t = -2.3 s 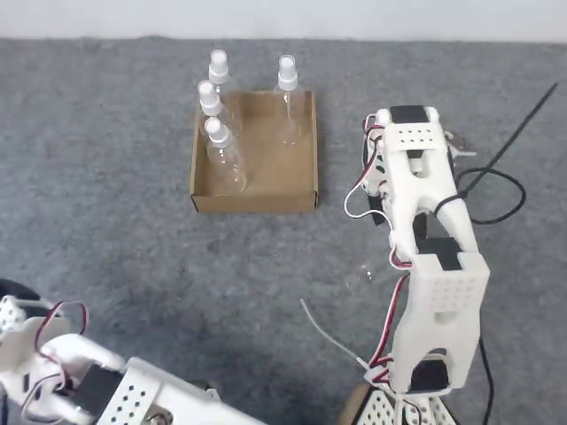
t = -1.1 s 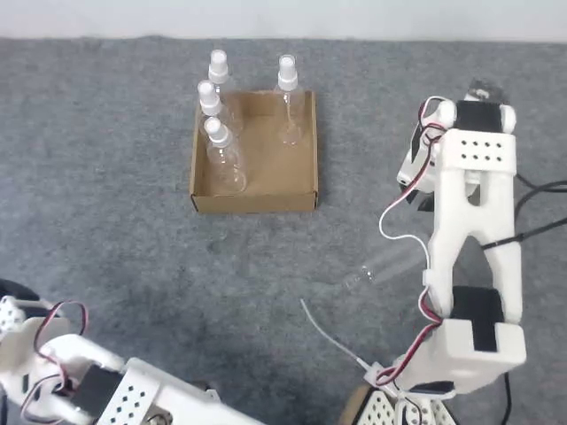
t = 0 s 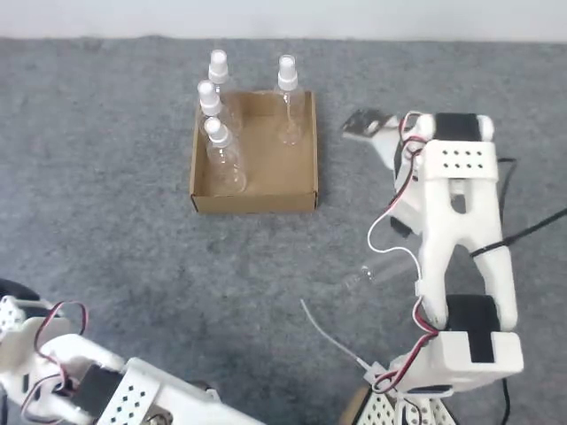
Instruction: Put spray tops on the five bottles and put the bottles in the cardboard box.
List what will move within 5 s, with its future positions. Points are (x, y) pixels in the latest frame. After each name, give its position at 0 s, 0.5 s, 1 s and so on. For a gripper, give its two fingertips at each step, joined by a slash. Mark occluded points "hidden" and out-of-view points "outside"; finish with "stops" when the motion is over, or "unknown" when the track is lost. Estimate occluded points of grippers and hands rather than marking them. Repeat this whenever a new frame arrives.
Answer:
clear plastic bottle: (388, 267) (388, 267) (388, 267) (388, 267) (389, 266) (385, 259) (356, 243) hidden hidden (377, 199) (415, 189)
left gripper: outside outside outside outside outside outside (3, 310)/(6, 263) (17, 285)/(39, 248) (26, 276)/(54, 242) (20, 265)/(49, 229) (108, 230)/(149, 217)
right gripper: (423, 250)/(452, 217) (423, 261)/(439, 217) (420, 273)/(420, 228) (406, 281)/(397, 239) (398, 284)/(387, 247) (388, 275)/(385, 245) (349, 254)/(370, 229) (331, 237)/(361, 217) (333, 224)/(368, 206) (349, 209)/(389, 195) (390, 186)/(434, 183)

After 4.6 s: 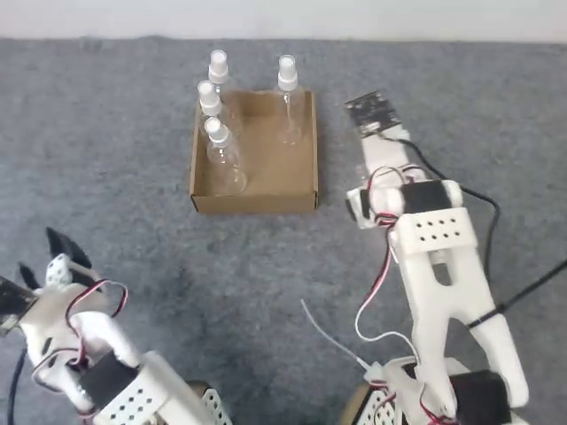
clear plastic bottle: (377, 199) (425, 187) (446, 183) (453, 183) (458, 182) (461, 182) (461, 182) (464, 183) (471, 184) (477, 185) (477, 185)
left gripper: (19, 262)/(47, 227) (131, 222)/(175, 214) (225, 242)/(264, 253) (277, 284)/(306, 313) (288, 298)/(314, 333) (293, 304)/(316, 341) (299, 305)/(316, 342) (303, 303)/(314, 338) (307, 302)/(312, 335) (311, 302)/(314, 330) (316, 304)/(317, 319)
right gripper: (353, 205)/(394, 193) (399, 181)/(444, 180) (420, 174)/(467, 178) (426, 172)/(473, 177) (431, 172)/(478, 178) (434, 172)/(480, 178) (434, 172)/(480, 178) (437, 172)/(483, 179) (445, 173)/(491, 180) (450, 174)/(496, 182) (450, 174)/(496, 182)

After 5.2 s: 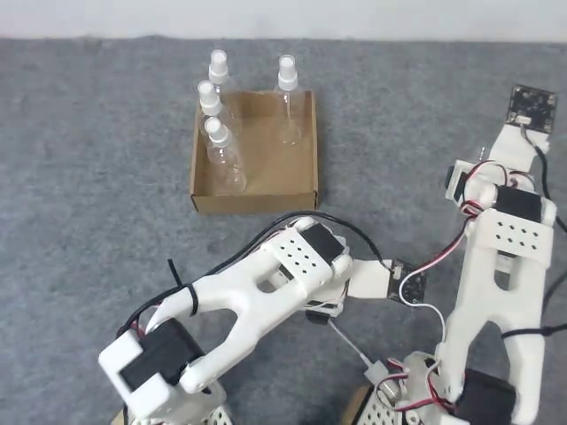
white spray top with tube: (357, 350) (359, 343) (359, 341) (357, 342) (359, 342) (361, 341) (363, 340) (364, 339) (365, 338) (359, 323) (353, 307)
left gripper: (319, 303)/(319, 319) (321, 301)/(320, 312) (311, 292)/(310, 303) (292, 278)/(295, 293) (302, 285)/(304, 300) (319, 296)/(320, 311) (333, 306)/(332, 320) (334, 307)/(333, 319) (335, 309)/(334, 319) (328, 300)/(328, 310) (321, 290)/(322, 301)

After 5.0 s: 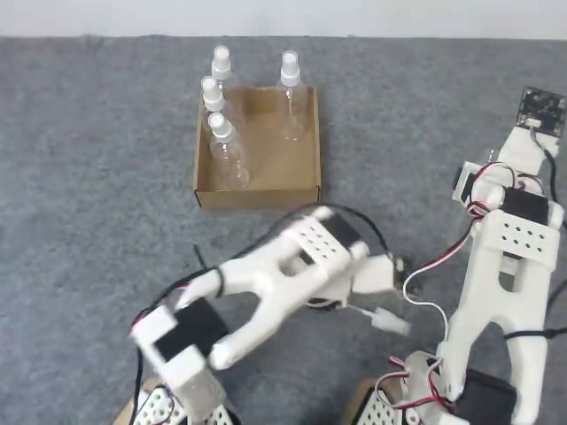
white spray top with tube: (353, 307) (339, 309) (330, 311) (330, 311) (330, 311) (330, 311) (330, 311) (309, 304) (268, 285) (224, 282) (208, 291)
left gripper: (321, 290)/(322, 301) (267, 282)/(271, 300) (257, 282)/(263, 308) (303, 300)/(309, 332) (335, 311)/(340, 345) (354, 311)/(357, 342) (359, 315)/(358, 336) (341, 303)/(342, 318) (304, 274)/(308, 287) (262, 262)/(269, 276) (243, 270)/(251, 284)

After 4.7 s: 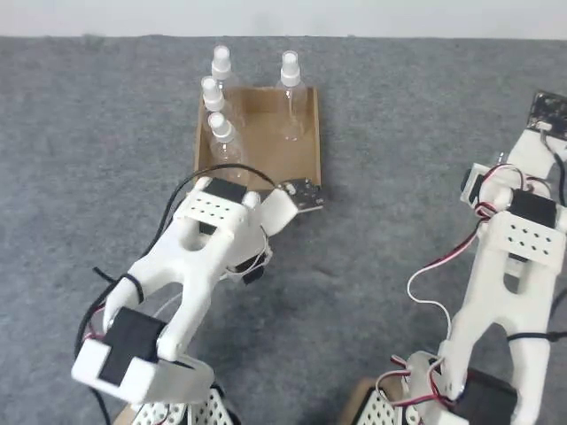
clear plastic bottle: (493, 189) (485, 187) (485, 187) (485, 187) (477, 186) (464, 185) (445, 185) (419, 187) (404, 187) (399, 185) (400, 183)
white spray top with tube: (206, 287) (209, 293) (213, 293) hidden hidden hidden hidden (225, 246) (226, 217) (224, 193) (206, 187)
left gripper: (245, 264)/(252, 277) (242, 274)/(250, 288) (245, 278)/(252, 291) (236, 266)/(246, 278) (229, 255)/(243, 265) (225, 246)/(243, 253) (219, 234)/(243, 239) (208, 214)/(238, 215) (192, 187)/(227, 184) (176, 171)/(212, 163) (152, 172)/(179, 155)
right gripper: (467, 174)/(512, 186) (461, 173)/(506, 183) (461, 173)/(506, 183) (461, 173)/(506, 183) (452, 172)/(498, 181) (438, 171)/(485, 178) (419, 172)/(467, 176) (394, 177)/(442, 178) (378, 176)/(425, 175) (372, 172)/(419, 170) (372, 168)/(420, 166)

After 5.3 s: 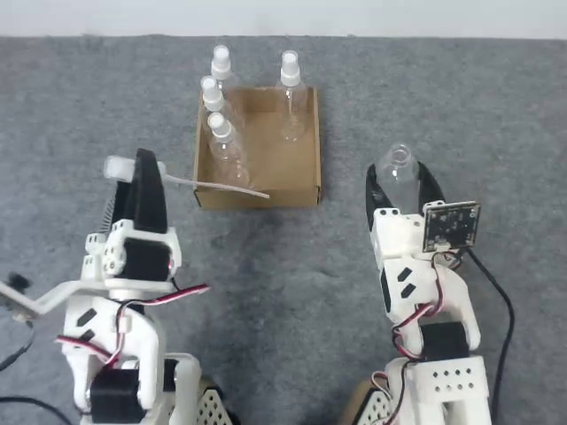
clear plastic bottle: (400, 181) (366, 196) (332, 212) (317, 222) stops
white spray top with tube: (182, 181) (171, 178) (159, 175) (159, 175) (185, 186) (191, 191) (203, 194) (216, 198) (229, 202) (243, 205) (258, 207)
left gripper: (127, 172)/(144, 149) (116, 175)/(125, 151) (106, 179)/(106, 154) (105, 179)/(105, 154) (131, 181)/(137, 158) (137, 182)/(148, 160) (152, 182)/(165, 160) (164, 183)/(179, 162) (178, 184)/(194, 165) (193, 184)/(212, 166) (208, 183)/(229, 168)
right gripper: (371, 164)/(419, 161) (338, 185)/(381, 173) (305, 205)/(344, 185) (291, 220)/(325, 193) (293, 227)/(322, 196) stops

